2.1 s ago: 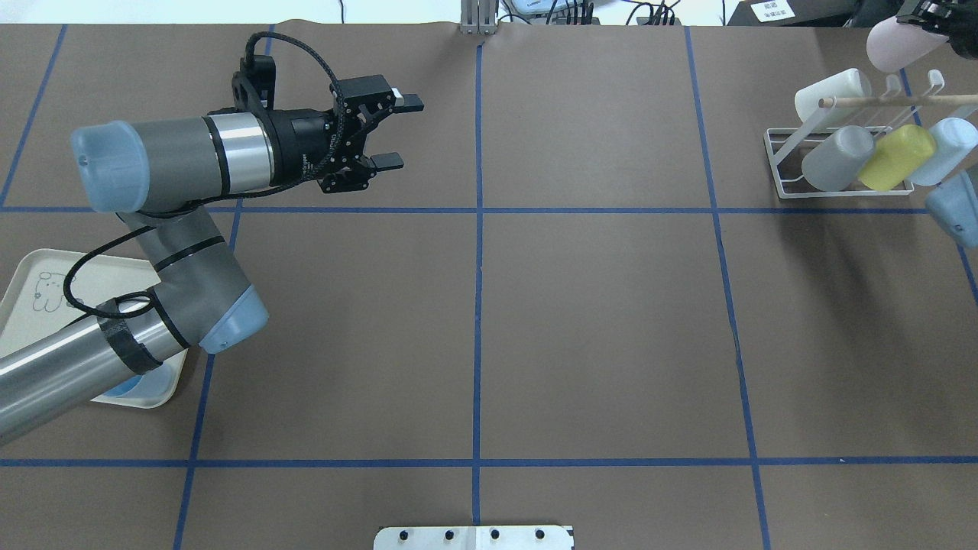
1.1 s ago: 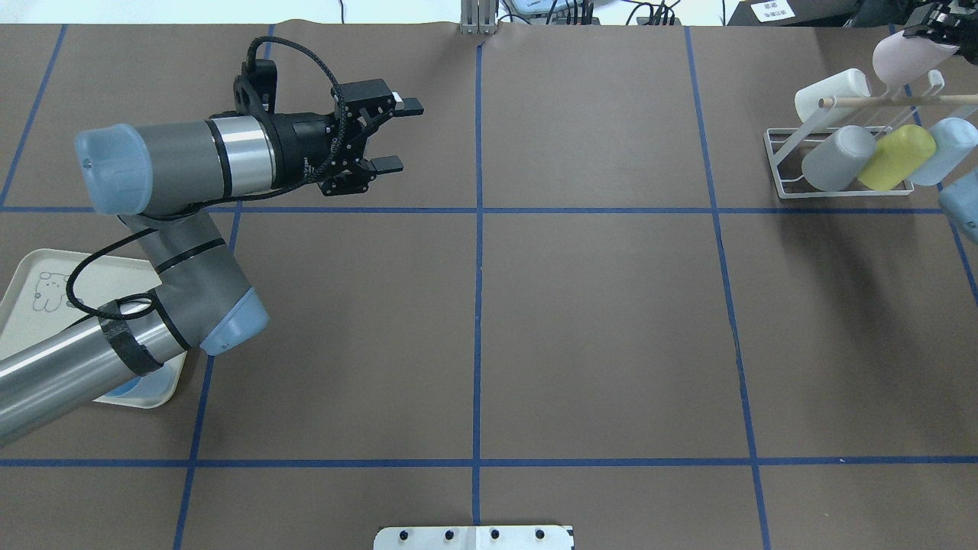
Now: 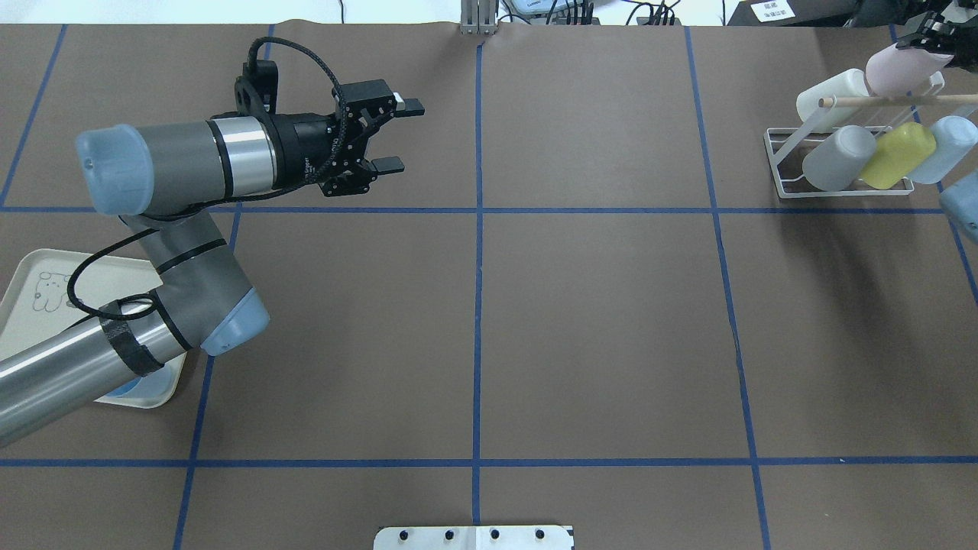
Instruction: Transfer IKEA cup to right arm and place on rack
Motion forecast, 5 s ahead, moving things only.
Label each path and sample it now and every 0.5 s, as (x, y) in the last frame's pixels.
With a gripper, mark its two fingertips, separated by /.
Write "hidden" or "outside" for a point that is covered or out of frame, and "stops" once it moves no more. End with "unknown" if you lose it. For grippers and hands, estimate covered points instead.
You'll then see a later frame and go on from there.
pink cup: (905, 69) (908, 71) (912, 74) (897, 86) (883, 98) stops
robot's left gripper: (401, 161)/(420, 110) (402, 161)/(420, 110) (402, 161)/(420, 110) (402, 161)/(420, 110) (401, 161)/(419, 110) (354, 131)/(379, 88) (231, 128)/(271, 110) (127, 171)/(180, 171) (63, 246)/(121, 252) (80, 299)/(135, 307) (74, 331)/(128, 340)
robot's right gripper: (903, 42)/(943, 58) (906, 45)/(945, 61) (909, 49)/(949, 65) (912, 51)/(951, 68) (905, 46)/(960, 68) (891, 34)/(946, 56) (856, 31)/(909, 54) (825, 43)/(877, 65) (822, 46)/(874, 68) (820, 55)/(872, 76) (815, 61)/(866, 82)

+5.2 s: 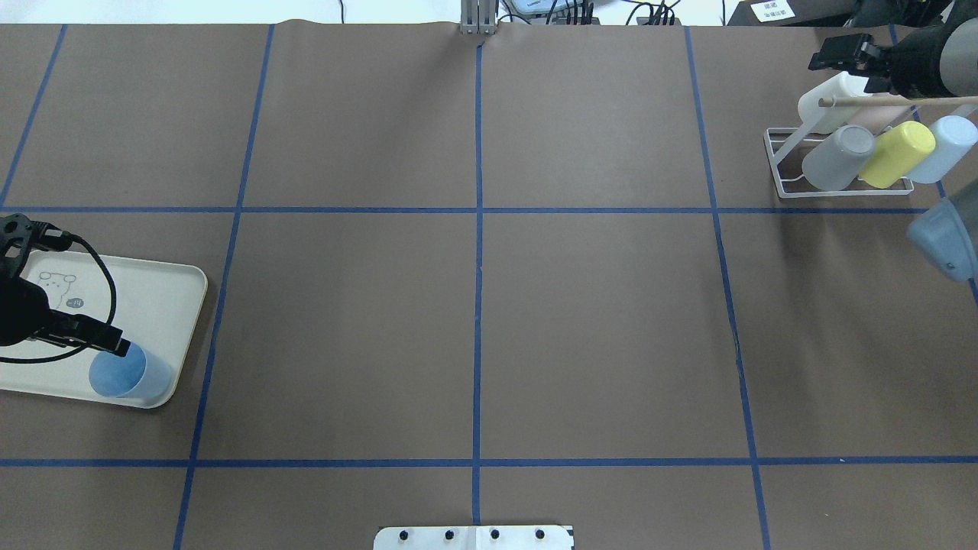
light blue cup: (131, 371) (131, 371) (133, 370) (157, 338) (233, 264) (347, 187) (415, 156) (437, 157) (448, 164) (462, 167) (468, 167)
robot's left gripper: (71, 338)/(125, 347) (77, 354)/(128, 363) (101, 362)/(116, 364) (109, 344)/(110, 344) (204, 266)/(205, 265) (315, 196)/(316, 196) (391, 177)/(392, 176) (412, 181)/(412, 180) (428, 194)/(428, 193) (442, 198)/(442, 196) (449, 197)/(449, 196)
robot's right gripper: (814, 63)/(866, 84) (815, 68)/(867, 88) (815, 69)/(866, 89) (796, 71)/(846, 92) (730, 70)/(774, 102) (655, 78)/(693, 124) (570, 82)/(602, 144) (528, 89)/(547, 163) (510, 98)/(521, 178) (496, 107)/(505, 187) (490, 109)/(499, 190)

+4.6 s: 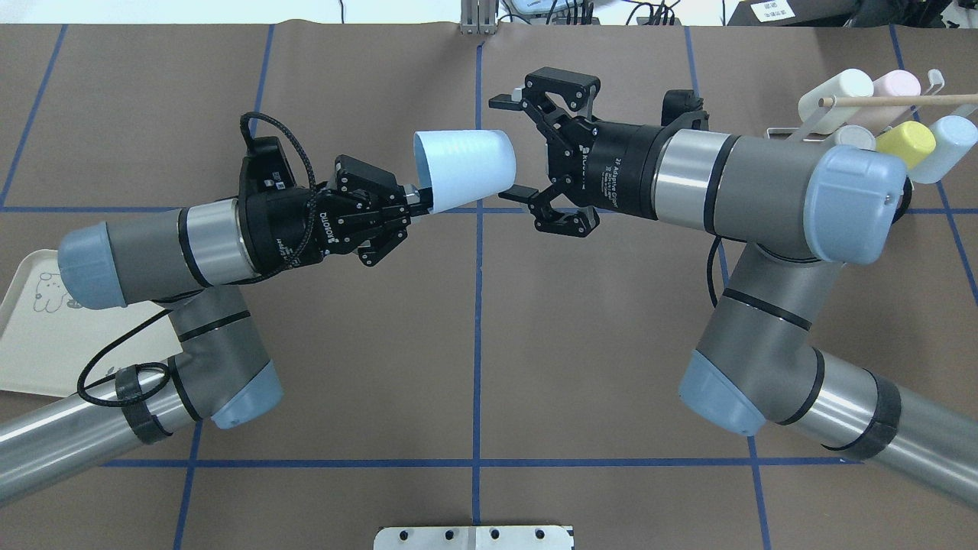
light blue cup: (465, 168) (469, 167) (471, 167) (469, 167) (509, 149) (552, 130) (594, 111) (710, 56) (822, 14) (910, 7) (934, 20)
robot's left gripper: (444, 198)/(444, 197) (450, 197)/(449, 196) (450, 198)/(450, 196) (451, 198)/(451, 197) (451, 201)/(449, 186) (435, 209)/(425, 153) (423, 201)/(411, 141) (419, 198)/(408, 140) (416, 200)/(408, 145) stops
robot's right gripper: (495, 106)/(504, 187) (489, 110)/(498, 192) (486, 112)/(493, 193) (482, 118)/(489, 188) (482, 121)/(487, 180) (496, 116)/(501, 173) (593, 77)/(605, 122) (716, 15)/(742, 46) outside outside outside

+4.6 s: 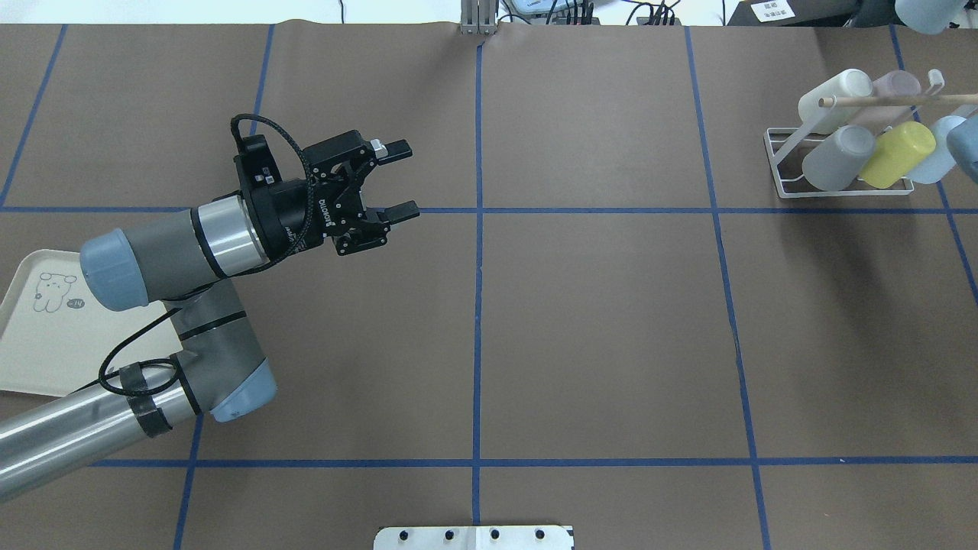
light blue cup: (929, 6) (935, 24) (941, 43) (947, 61) (947, 66) (950, 66) (956, 64) (951, 69) (935, 81) (924, 87) (921, 87)
robot's left gripper: (416, 204)/(409, 150) (417, 205)/(411, 152) (418, 206)/(411, 153) (418, 206)/(411, 153) (418, 206)/(411, 153) (419, 206)/(413, 152) (419, 206)/(412, 153) (418, 206)/(412, 153) (418, 206)/(412, 153) (413, 201)/(406, 148) (372, 182)/(384, 147)
robot's right gripper: outside outside (953, 10)/outside (943, 28)/outside (942, 34)/outside (945, 32)/outside (953, 30)/outside (947, 36)/outside (937, 44)/outside (926, 45)/outside (967, 27)/outside

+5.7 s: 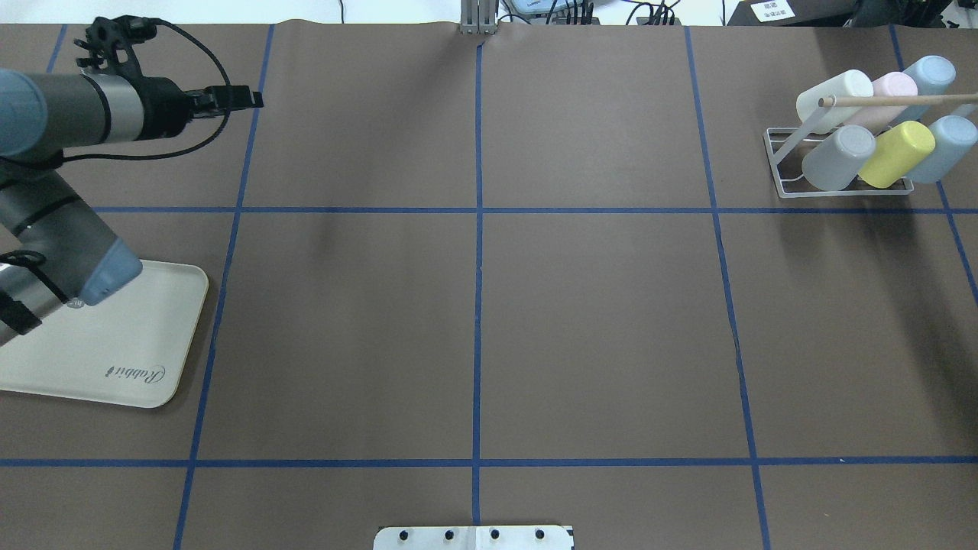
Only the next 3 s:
robot's left gripper: (216, 108)/(260, 100) (43, 67)/(102, 90) outside outside outside outside outside

